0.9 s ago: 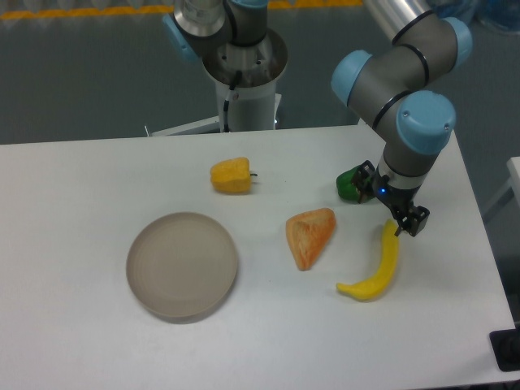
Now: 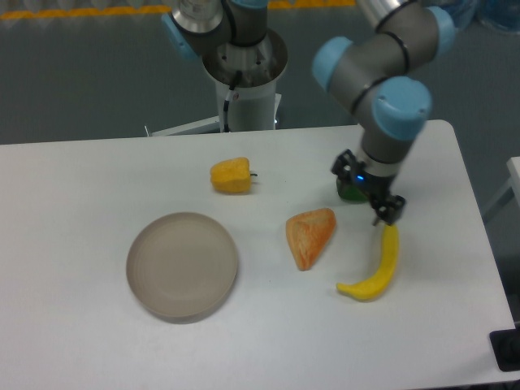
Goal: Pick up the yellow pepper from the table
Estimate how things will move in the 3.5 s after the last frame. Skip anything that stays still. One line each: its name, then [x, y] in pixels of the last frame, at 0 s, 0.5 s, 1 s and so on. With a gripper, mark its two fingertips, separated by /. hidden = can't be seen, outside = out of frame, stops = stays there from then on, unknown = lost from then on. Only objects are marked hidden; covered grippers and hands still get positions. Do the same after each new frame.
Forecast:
yellow pepper: [232, 175] [232, 175] [232, 175] [232, 175] [233, 176] [278, 182] [330, 197] [360, 215]
robot gripper: [375, 223]/[341, 188] [315, 208]/[292, 178] [255, 192]/[243, 167] [237, 189]/[229, 166] [238, 186]/[231, 168] [285, 190]/[274, 173] [342, 203]/[324, 185] [373, 222]/[353, 203]

